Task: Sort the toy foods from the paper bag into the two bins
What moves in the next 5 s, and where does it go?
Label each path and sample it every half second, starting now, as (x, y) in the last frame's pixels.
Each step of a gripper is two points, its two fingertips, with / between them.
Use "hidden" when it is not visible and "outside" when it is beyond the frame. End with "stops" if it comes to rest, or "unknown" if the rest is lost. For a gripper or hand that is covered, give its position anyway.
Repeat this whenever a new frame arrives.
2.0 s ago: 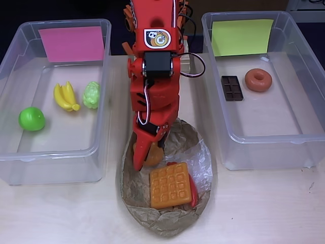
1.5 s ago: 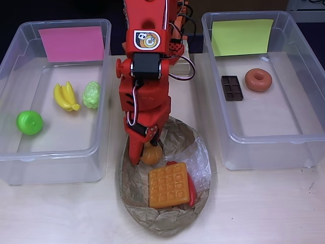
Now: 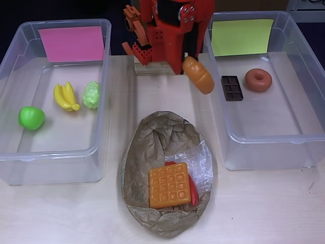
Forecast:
toy croissant: (198, 75) (257, 67) (270, 94) (273, 104) (259, 106) stops
red robot gripper: (179, 73)/(192, 63) (239, 67)/(251, 57) (255, 92)/(267, 86) (257, 101)/(270, 95) (230, 98)/(257, 94) (251, 81)/(274, 72) (227, 115)/(245, 101) (199, 141)/(228, 134) (170, 166)/(210, 167) (153, 183)/(197, 188) (153, 181)/(190, 184)

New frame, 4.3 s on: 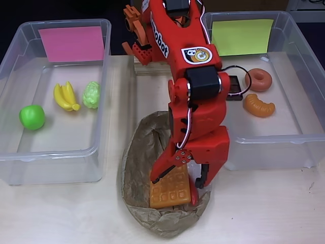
square toy waffle: (170, 186) (167, 186) (165, 178) (164, 172) (172, 178) (173, 178) (174, 180) (175, 176) (175, 142) (192, 85) (231, 63)
red chili pepper: (186, 181) (186, 179) (175, 174) (168, 171) (174, 170) hidden hidden hidden (177, 165) (161, 173) (161, 174)
red robot gripper: (153, 182)/(200, 187) (152, 185)/(192, 189) (155, 176)/(186, 177) (155, 166)/(181, 165) (147, 156)/(180, 152) (155, 170)/(191, 169) (163, 181)/(198, 182) (169, 176)/(188, 174) (169, 140)/(183, 139) (186, 84)/(200, 81) (225, 62)/(239, 58)

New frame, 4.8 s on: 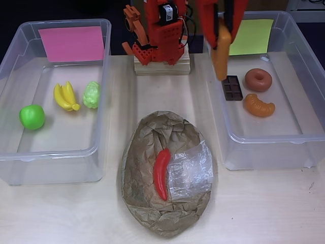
square toy waffle: (221, 51) (246, 82) (240, 104) (244, 107) (243, 104) (235, 107) (237, 111) stops
dark chocolate bar: (232, 88) (232, 88) (232, 88) (232, 88) (230, 79) stops
red robot gripper: (214, 48)/(229, 43) (241, 82)/(253, 80) (236, 104)/(248, 104) (239, 107)/(252, 108) (225, 96)/(255, 103) (221, 79)/(253, 89) (222, 66)/(254, 75) (189, 104)/(225, 105) (156, 148)/(193, 143) (157, 168)/(180, 167) (160, 169)/(178, 170)

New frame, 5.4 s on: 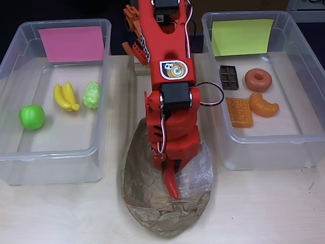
red chili pepper: (171, 174) (131, 154) (90, 133) (50, 113) (65, 123) (69, 123) stops
red robot gripper: (162, 171)/(176, 172) (125, 150)/(137, 153) (87, 129)/(99, 133) (50, 109)/(60, 114) (58, 117)/(77, 124) (28, 99)/(61, 110) (43, 90)/(74, 100) (98, 94)/(116, 100) (154, 98)/(158, 99) (158, 102)/(161, 101) (158, 102)/(161, 101)

